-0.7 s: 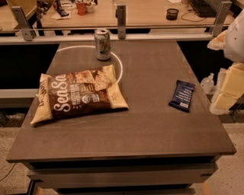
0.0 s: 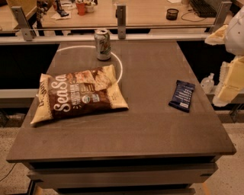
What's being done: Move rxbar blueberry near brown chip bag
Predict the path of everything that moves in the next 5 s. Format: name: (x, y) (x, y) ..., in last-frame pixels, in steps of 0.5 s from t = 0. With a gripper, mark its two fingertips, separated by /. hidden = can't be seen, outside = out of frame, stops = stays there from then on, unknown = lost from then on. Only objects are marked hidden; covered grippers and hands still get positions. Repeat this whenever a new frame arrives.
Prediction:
robot gripper with yellow fingers: (205, 42)/(215, 104) (199, 44)/(221, 100) (192, 46)/(228, 95) (187, 50)/(232, 95) (183, 58)/(233, 101) (180, 62)/(233, 104) (172, 65)/(227, 103) (161, 71)/(219, 102) (151, 79)/(210, 104) (151, 82)/(208, 104) (154, 84)/(210, 105)

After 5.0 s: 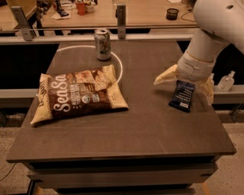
dark blue rxbar blueberry bar: (182, 96) (182, 96) (182, 96) (183, 96) (181, 93) (177, 87) (173, 79) (161, 79) (149, 83) (140, 87) (132, 85)
robot gripper with yellow fingers: (154, 84)/(210, 105) (160, 89)/(208, 106) (166, 94)/(205, 107) (172, 95)/(198, 104) (170, 92)/(189, 99) (167, 85)/(185, 94) (163, 75)/(180, 87) (153, 71)/(167, 87) (142, 73)/(151, 92) (133, 75)/(138, 95) (126, 74)/(128, 93)

